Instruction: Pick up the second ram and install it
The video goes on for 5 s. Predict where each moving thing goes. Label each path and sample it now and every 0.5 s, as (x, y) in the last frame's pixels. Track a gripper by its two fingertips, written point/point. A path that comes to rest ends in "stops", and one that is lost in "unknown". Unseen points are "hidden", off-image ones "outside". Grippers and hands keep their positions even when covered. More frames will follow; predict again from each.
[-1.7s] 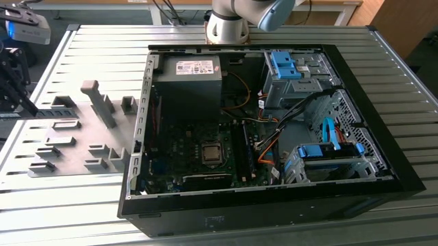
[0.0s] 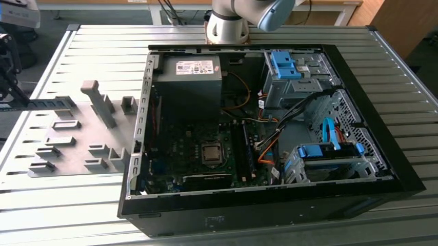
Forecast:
blue RAM stick: (27, 105) (23, 101) (19, 96) (16, 92) (12, 88) (8, 84) (6, 82) stops
gripper: (21, 111)/(19, 113) (17, 107)/(15, 109) (12, 103)/(11, 105) (8, 99)/(7, 101) (4, 95)/(2, 97) outside stops

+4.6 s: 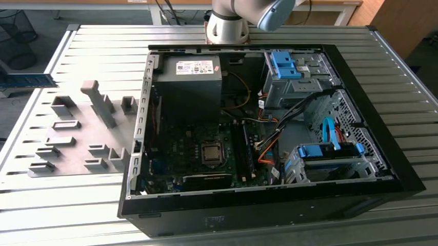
blue RAM stick: (7, 81) (8, 81) (9, 81) (10, 81) (11, 81) (12, 81) (13, 81) (14, 81) (16, 81) (18, 81) (21, 81)
gripper: outside (0, 89)/outside (1, 89)/outside (2, 89)/(0, 91) (3, 88)/(1, 91) (4, 88)/(3, 91) (5, 88)/(4, 91) (6, 88)/(5, 90) (9, 88)/(7, 90) (11, 88)/(10, 90) (14, 88)/(13, 90)

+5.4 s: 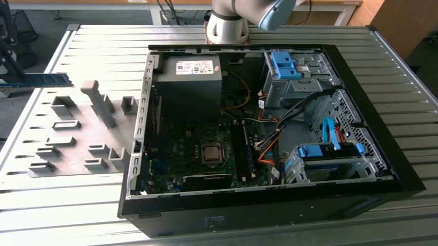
blue RAM stick: (23, 81) (25, 81) (28, 81) (31, 80) (34, 80) (37, 80) (39, 80) (41, 80) (44, 80) (47, 80) (51, 80)
gripper: (16, 88)/(15, 90) (19, 88)/(18, 90) (22, 88)/(21, 90) (25, 88)/(24, 90) (28, 88)/(27, 90) (30, 87)/(29, 90) (33, 87)/(32, 89) (36, 87)/(35, 89) (39, 87)/(37, 89) (41, 87)/(40, 89) (45, 87)/(44, 89)

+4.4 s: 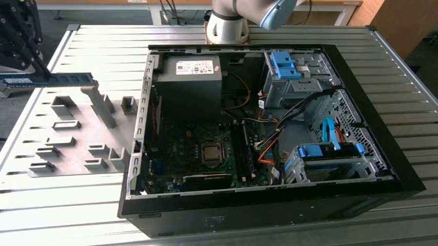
blue RAM stick: (47, 80) (50, 80) (55, 80) (59, 80) (64, 79) (68, 79) (74, 79) (80, 79) (85, 79) (91, 79) (96, 78)
gripper: (41, 87)/(40, 89) (44, 87)/(43, 89) (49, 87)/(48, 89) (55, 86)/(55, 89) (60, 86)/(59, 88) (64, 86)/(63, 88) (69, 86)/(68, 88) (74, 86)/(73, 88) (80, 86)/(79, 88) (85, 85)/(85, 87) (91, 85)/(90, 87)

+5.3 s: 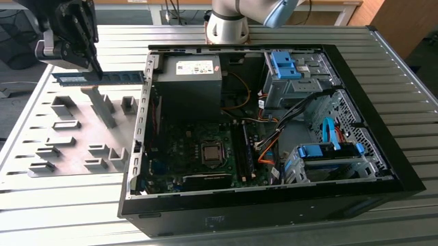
blue RAM stick: (100, 78) (106, 78) (111, 78) (116, 78) (120, 78) (124, 77) (129, 77) (135, 77) (142, 77) (149, 77) (156, 77)
gripper: (94, 85)/(94, 87) (100, 85)/(99, 87) (105, 85)/(104, 87) (109, 84)/(109, 86) (114, 84)/(113, 86) (119, 84)/(118, 86) (123, 84)/(122, 86) (129, 84)/(128, 86) (135, 83)/(135, 85) (143, 83)/(142, 85) (149, 83)/(149, 85)

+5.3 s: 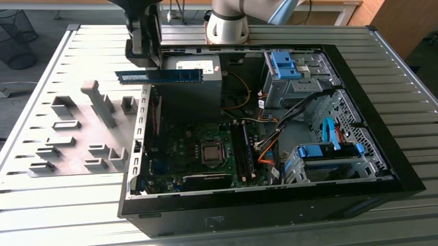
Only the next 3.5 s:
blue RAM stick: (160, 77) (166, 76) (172, 76) (179, 76) (185, 76) (193, 76) (203, 75) (210, 74)
gripper: (153, 83)/(153, 85) (160, 82)/(160, 84) (167, 82)/(167, 84) (173, 82)/(173, 84) (180, 81)/(180, 83) (188, 81)/(188, 83) (197, 81)/(197, 82) (206, 80)/(206, 82)

